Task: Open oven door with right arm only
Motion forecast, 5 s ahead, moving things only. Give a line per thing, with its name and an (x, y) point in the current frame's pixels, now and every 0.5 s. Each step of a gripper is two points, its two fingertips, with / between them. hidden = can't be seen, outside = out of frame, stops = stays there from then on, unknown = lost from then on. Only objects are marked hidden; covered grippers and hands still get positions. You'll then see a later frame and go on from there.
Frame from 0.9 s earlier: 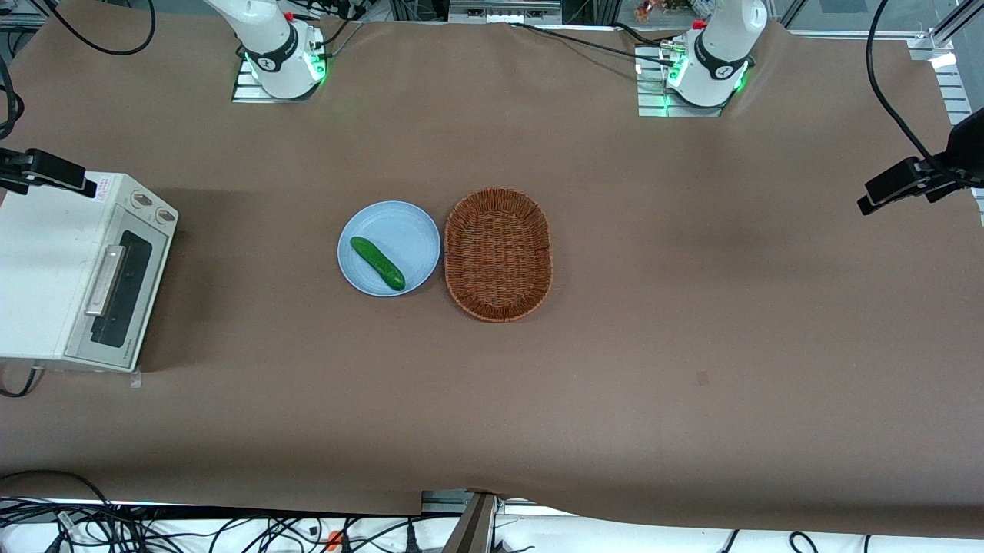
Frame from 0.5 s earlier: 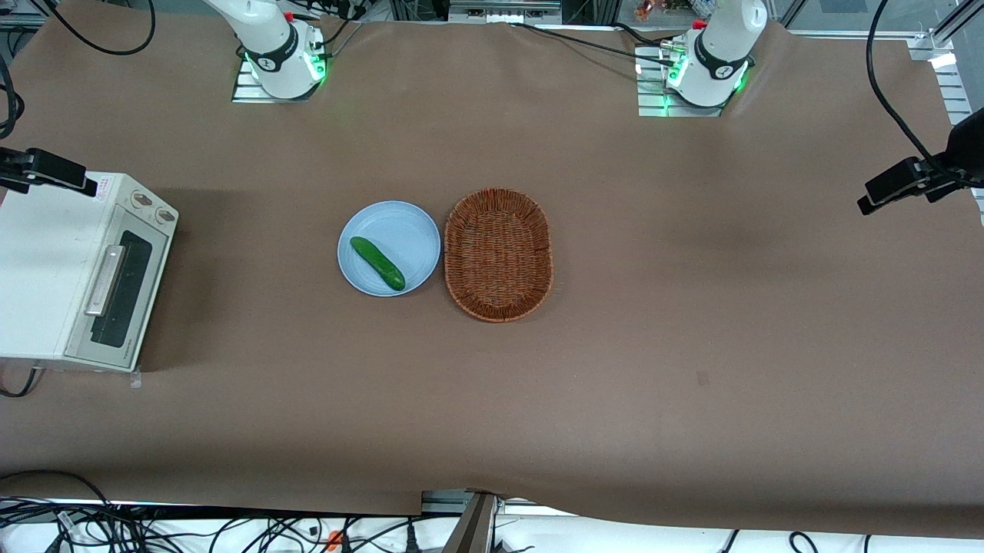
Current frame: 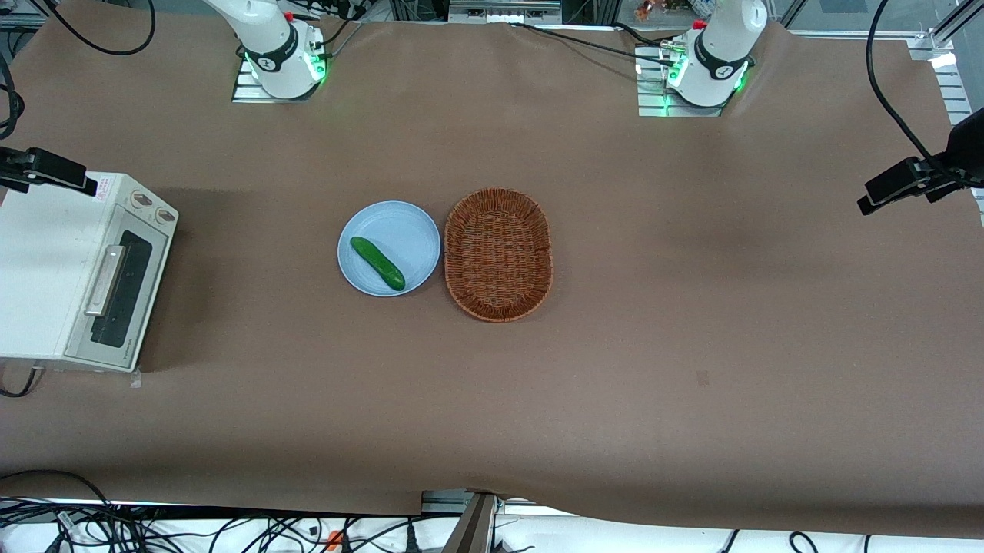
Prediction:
gripper: (30, 186)/(91, 189) (39, 182)/(103, 185) (52, 181)/(114, 183) (94, 195)/(150, 196) (142, 212)/(159, 212) (159, 233)/(159, 233) (130, 247)/(130, 246) (102, 259)/(102, 259) stops

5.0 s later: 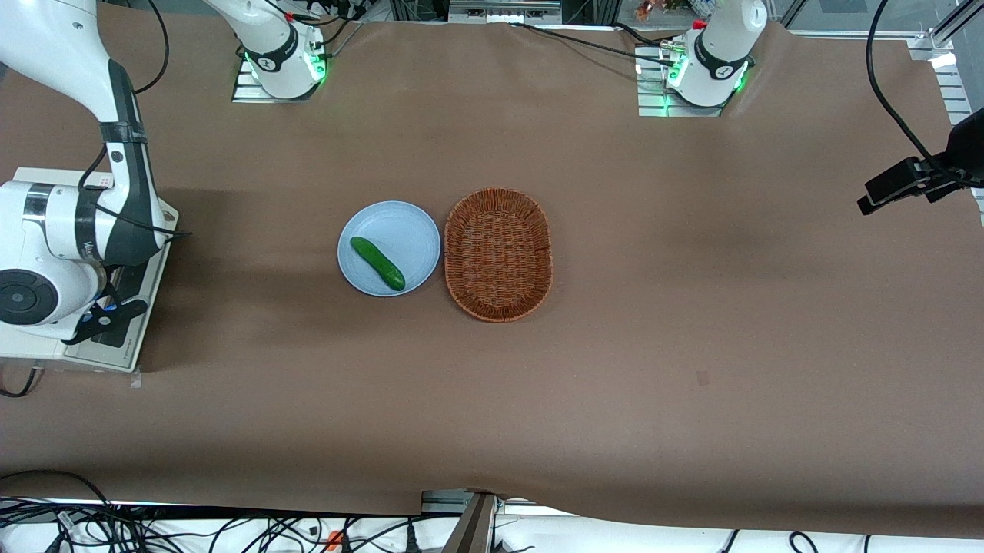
toaster oven door: (120, 287) (120, 287) (127, 288) (146, 290) (166, 295) (183, 301) stops
gripper: (105, 265)/(105, 265) (108, 266)/(108, 266) (134, 270)/(135, 270) (167, 278)/(167, 278) (209, 291)/(210, 291) (229, 298)/(230, 298) (248, 298)/(249, 298) (243, 302)/(251, 299) (188, 283)/(229, 271) (123, 256)/(172, 245) (47, 223)/(107, 215)

